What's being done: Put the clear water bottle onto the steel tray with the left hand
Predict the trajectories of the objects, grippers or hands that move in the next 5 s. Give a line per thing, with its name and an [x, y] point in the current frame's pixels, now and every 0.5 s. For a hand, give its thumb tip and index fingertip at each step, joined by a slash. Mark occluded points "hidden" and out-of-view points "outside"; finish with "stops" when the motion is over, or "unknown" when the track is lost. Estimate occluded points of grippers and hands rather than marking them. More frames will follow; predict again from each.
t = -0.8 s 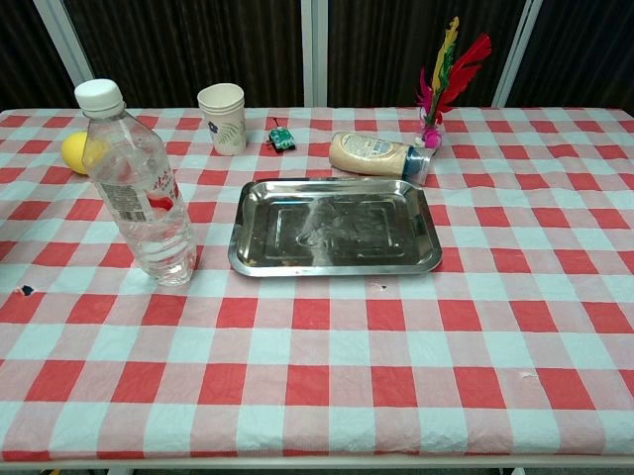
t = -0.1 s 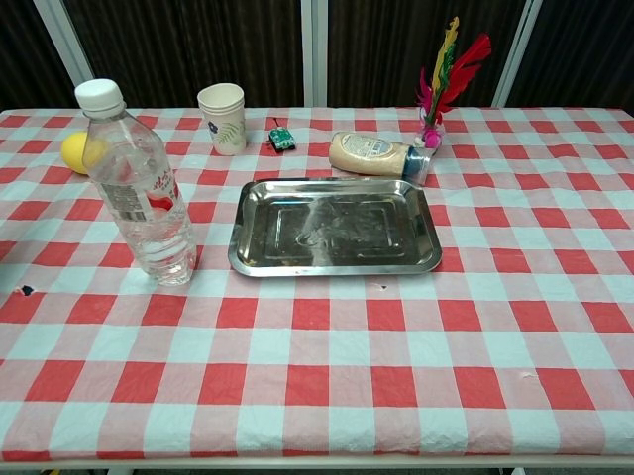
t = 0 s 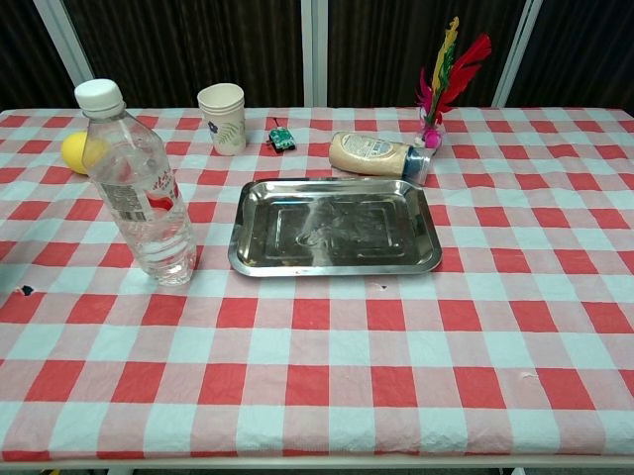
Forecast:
clear water bottle: [141, 192] [141, 192] [141, 192] [139, 193] [127, 161] [157, 97] [142, 35] [125, 30] [145, 28] [129, 0] [126, 0]
left robot hand: outside [103, 221]/[83, 143] [155, 216]/[136, 139] [188, 208]/[172, 155] [186, 169]/[166, 137] [219, 99]/[190, 63] [204, 29]/[169, 7] [186, 22]/[151, 1] [203, 25]/[169, 2] [184, 0]/[151, 0] [183, 0]/[149, 0]

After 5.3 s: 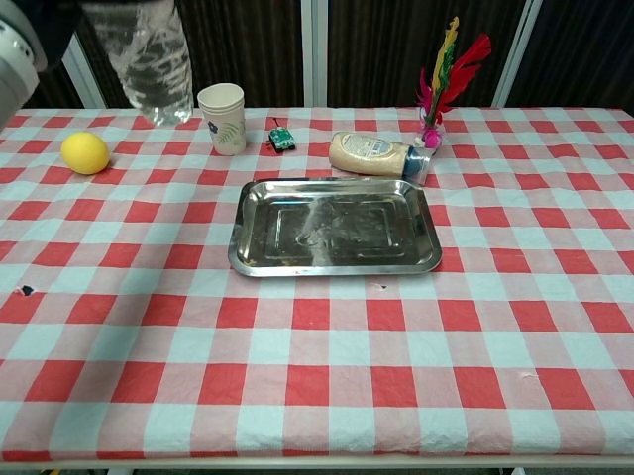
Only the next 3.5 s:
clear water bottle: [127, 0] [164, 94] [256, 117] [280, 139] [276, 142] [276, 159] [271, 160] [257, 165]
left robot hand: [185, 0]/[151, 0] [225, 97]/[192, 63] [314, 121]/[285, 91] [335, 144]/[307, 111] [331, 144]/[309, 104] [330, 143]/[307, 94] [303, 119]/[271, 63] [200, 22]/[154, 0]

